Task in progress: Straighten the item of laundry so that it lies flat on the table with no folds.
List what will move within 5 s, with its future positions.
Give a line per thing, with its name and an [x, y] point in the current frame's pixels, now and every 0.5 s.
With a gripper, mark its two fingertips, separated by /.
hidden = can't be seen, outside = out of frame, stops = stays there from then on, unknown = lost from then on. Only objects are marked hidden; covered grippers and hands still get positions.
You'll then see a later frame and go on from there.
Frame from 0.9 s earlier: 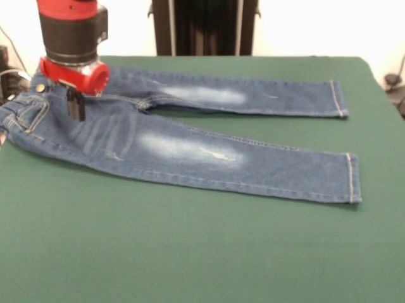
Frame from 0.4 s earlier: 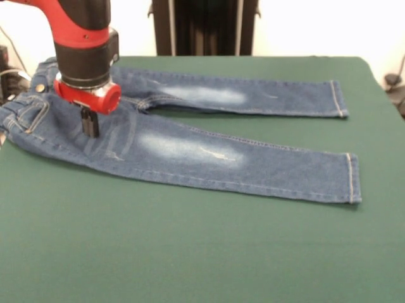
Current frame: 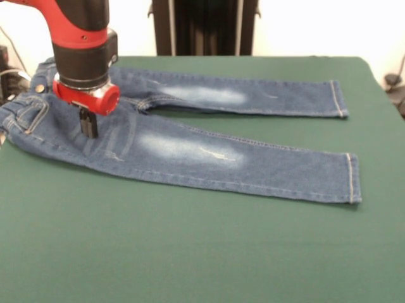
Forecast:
gripper: [90, 136]/[90, 136] [90, 137]/[90, 137] [90, 137]/[90, 137] [89, 138]/[89, 138] [89, 138]/[89, 138] [89, 138]/[89, 138] [86, 141]/[86, 141] [84, 143]/[84, 143] stops

